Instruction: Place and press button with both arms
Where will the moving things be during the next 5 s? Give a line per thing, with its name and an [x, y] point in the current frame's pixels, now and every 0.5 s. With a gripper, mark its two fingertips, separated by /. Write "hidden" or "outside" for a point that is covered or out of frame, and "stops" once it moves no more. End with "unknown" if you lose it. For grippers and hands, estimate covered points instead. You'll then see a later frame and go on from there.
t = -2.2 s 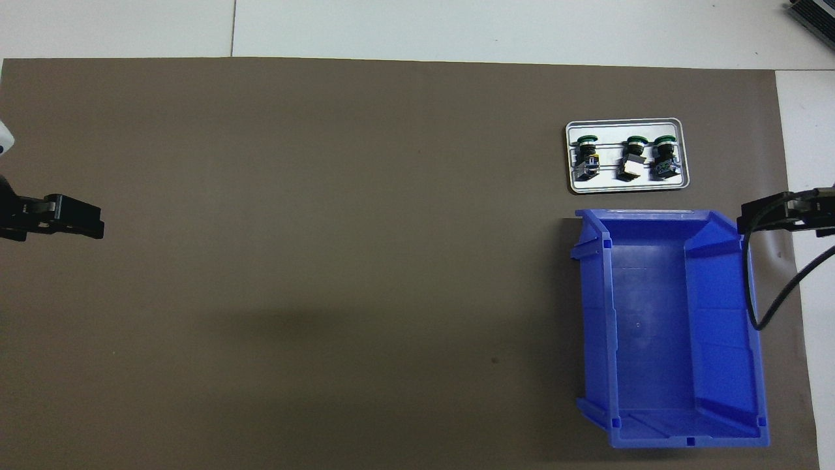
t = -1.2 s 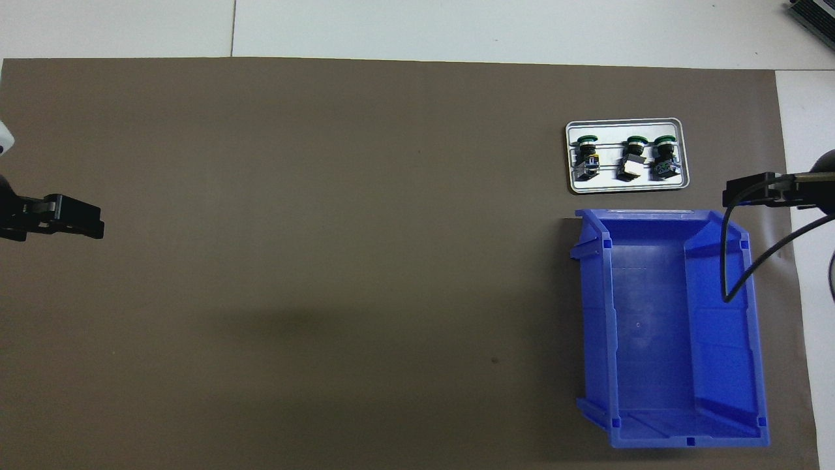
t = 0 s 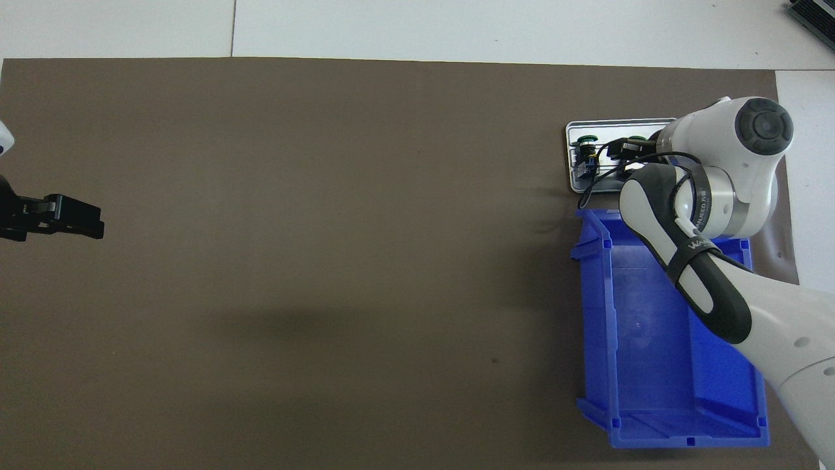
green push button: [633, 158] [633, 158] [633, 158] [647, 141] hidden hidden hidden [356, 246] [355, 259] hidden [352, 269]
robot's left gripper: [94, 229]/[20, 233] [94, 229]/[20, 233] [94, 229]/[20, 233] [94, 229]/[20, 233] [94, 229]/[20, 233] [94, 229]/[20, 233] [94, 229]/[20, 233] [95, 229]/[21, 233] [119, 233]/[47, 228] [164, 239]/[108, 211] [241, 274]/[211, 225]
robot's right gripper: [655, 162]/[614, 154] [651, 160]/[613, 153] [646, 161]/[623, 156] [657, 138]/[637, 133] [653, 128]/[638, 108] [496, 182]/[488, 158] [394, 242]/[388, 219] [353, 263]/[350, 242] [355, 274]/[352, 254] [363, 282]/[350, 236] [487, 227]/[455, 180]

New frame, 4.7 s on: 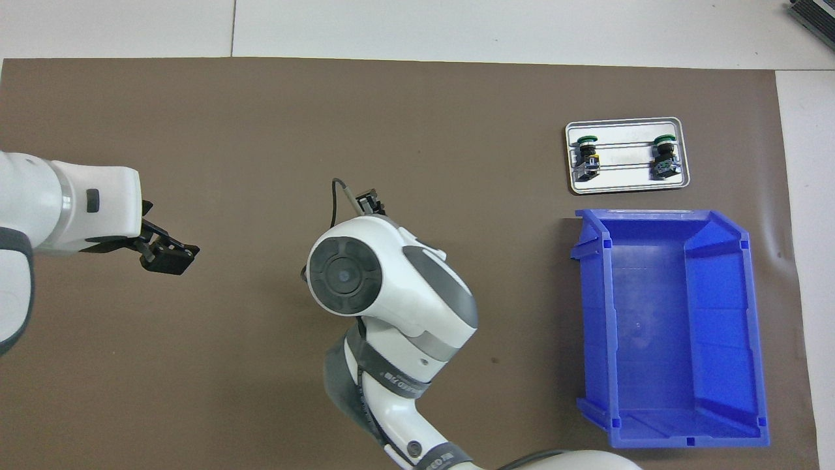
green push button: hidden [352, 269] [352, 269] [352, 269] [352, 269] [350, 265] [346, 255] [344, 250] [334, 260] [324, 270] [324, 277]
robot's left gripper: [187, 248]/[142, 208] [298, 287]/[274, 237] [347, 289]/[330, 242] [369, 293]/[356, 250] [368, 278]/[362, 257] [367, 274]/[363, 261] [353, 253]/[351, 249] [359, 245]/[357, 242] [366, 251]/[364, 247] [341, 268]/[339, 265] [343, 281]/[339, 265]
robot's right gripper: [399, 257]/[379, 209] [552, 207]/[512, 163] [723, 189]/[662, 167] [831, 218]/[756, 199] [817, 228]/[744, 222] [827, 218]/[752, 214] [824, 222]/[749, 217] stops

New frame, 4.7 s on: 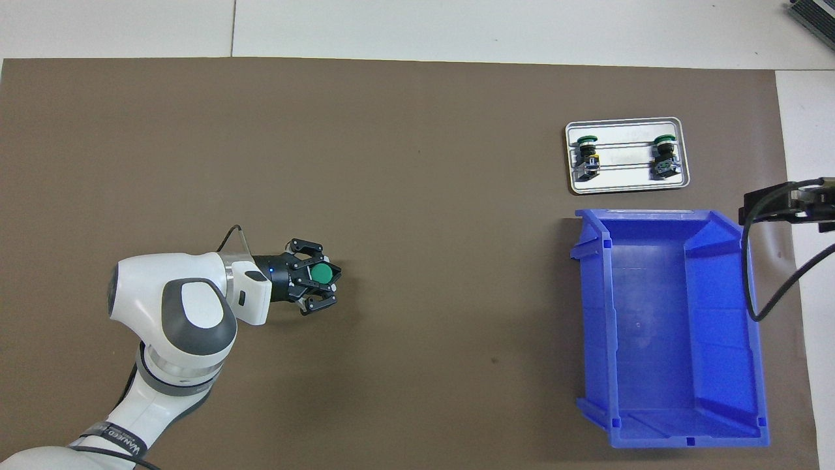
robot's left gripper: [342, 271]/[340, 267] [344, 284]/[337, 261] [350, 273]/[340, 248] [366, 250]/[357, 237] [346, 273]/[345, 273] [333, 294]/[333, 294] [328, 293]/[328, 292] [331, 304]/[330, 304] [316, 275]/[316, 275] stops

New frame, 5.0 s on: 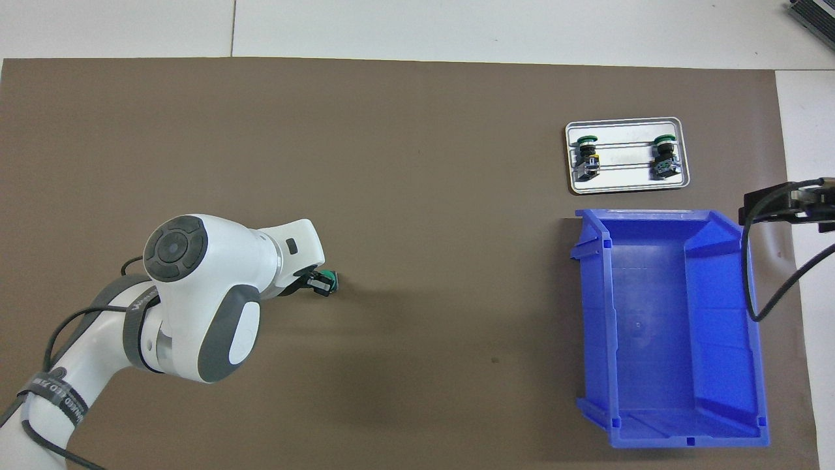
robot's left gripper: [317, 274]/[317, 274] [313, 262]/[312, 262] [145, 220]/[140, 219] [76, 200]/[19, 192] [96, 173]/[26, 163] [111, 179]/[44, 170] [104, 189]/[37, 180] [99, 189]/[31, 180] stops

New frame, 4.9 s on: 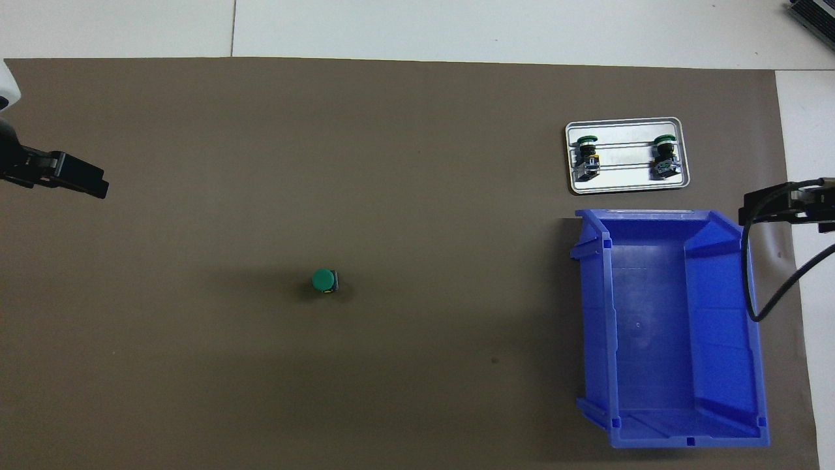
robot's right gripper: [821, 223]/[746, 217] [821, 223]/[746, 217] [821, 223]/[746, 217] [821, 223]/[746, 217] [821, 223]/[746, 217] [821, 223]/[746, 217] [778, 208]/[706, 204] [546, 214]/[483, 208] [381, 249]/[327, 242] [344, 275]/[295, 274] [348, 264]/[300, 270]

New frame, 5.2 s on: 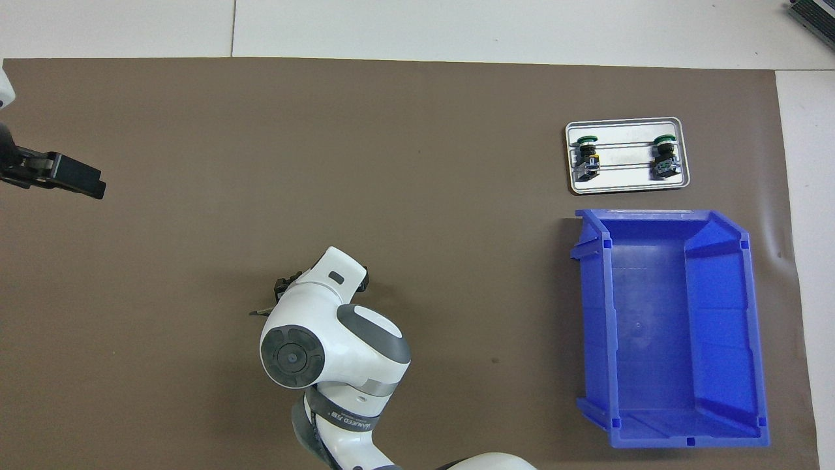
green push button: hidden hidden hidden hidden hidden hidden [659, 277] [655, 280] [647, 286] stops
robot's right gripper: [350, 267]/[303, 275] [347, 271]/[307, 277] [336, 271]/[318, 274] [370, 227]/[351, 229] [553, 184]/[531, 184] [672, 231]/[650, 231] [668, 263]/[650, 264] [653, 280]/[634, 281] [688, 273]/[638, 274] [774, 250]/[709, 245] outside/[789, 216]

